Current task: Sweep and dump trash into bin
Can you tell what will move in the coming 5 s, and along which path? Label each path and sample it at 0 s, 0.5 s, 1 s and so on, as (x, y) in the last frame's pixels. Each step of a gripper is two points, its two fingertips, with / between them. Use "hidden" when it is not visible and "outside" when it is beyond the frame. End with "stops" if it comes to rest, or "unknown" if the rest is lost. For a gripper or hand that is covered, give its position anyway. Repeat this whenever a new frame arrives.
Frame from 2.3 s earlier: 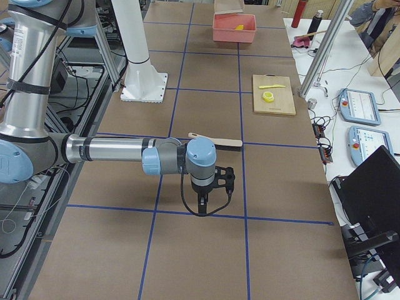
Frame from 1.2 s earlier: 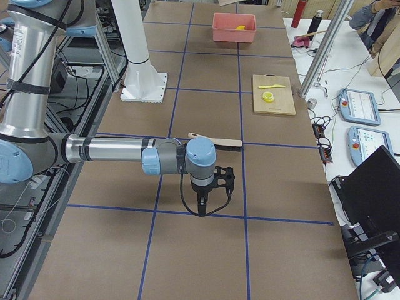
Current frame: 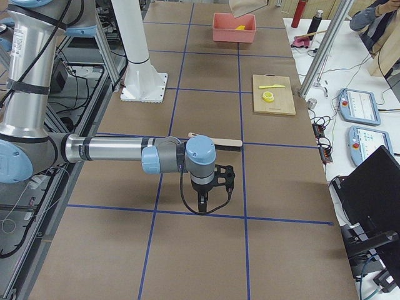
beige dustpan: (247, 4) (234, 25) (222, 45) (213, 60) (209, 67) (209, 69) (209, 71) stops
robot's left gripper: outside (235, 18)/(231, 18) (222, 38)/(218, 37) (211, 50)/(207, 49) (211, 55)/(207, 54) (212, 58)/(208, 57) (211, 60)/(207, 59) (213, 61)/(206, 59) (216, 60)/(204, 57) (223, 53)/(210, 52) (236, 34)/(225, 37)

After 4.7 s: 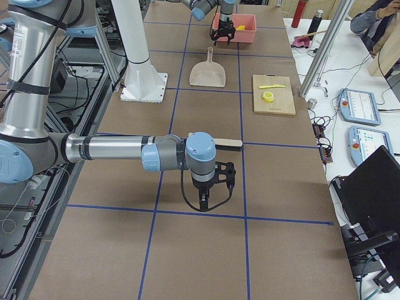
robot's left gripper: (228, 46)/(215, 47) (243, 23)/(233, 28) (247, 2)/(240, 9) outside outside outside outside stops

